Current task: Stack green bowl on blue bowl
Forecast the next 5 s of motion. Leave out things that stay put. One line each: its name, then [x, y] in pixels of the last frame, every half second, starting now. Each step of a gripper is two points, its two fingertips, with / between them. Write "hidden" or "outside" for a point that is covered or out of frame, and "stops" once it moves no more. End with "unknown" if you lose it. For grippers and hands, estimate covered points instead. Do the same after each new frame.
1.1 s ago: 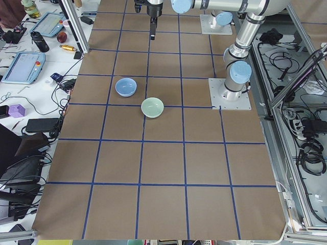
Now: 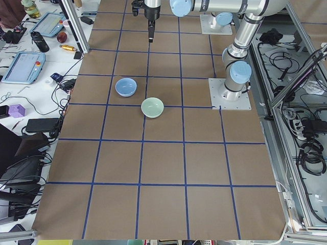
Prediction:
green bowl: [152, 108] [152, 108] [152, 108] [152, 108] [152, 108] [152, 108] [152, 108] [150, 105] [143, 95] [133, 87] [127, 82]
black robot gripper: [151, 42]/[151, 38] [146, 66]/[147, 61] [142, 88]/[143, 83] [145, 99]/[145, 94] [147, 111]/[148, 105] [149, 121]/[150, 115] [150, 119]/[150, 115] [147, 115]/[147, 113] [139, 104]/[139, 102] [130, 96]/[130, 94] [123, 92]/[124, 89]

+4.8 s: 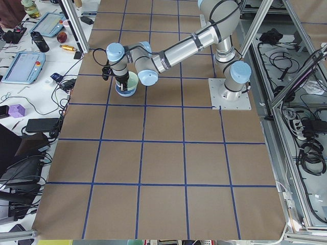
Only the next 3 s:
black robot gripper: [124, 91]/[124, 89] [123, 93]/[123, 90] [122, 95]/[123, 91] [127, 84]/[127, 80] [134, 63]/[135, 59] [142, 42]/[143, 37] [146, 41]/[147, 37]

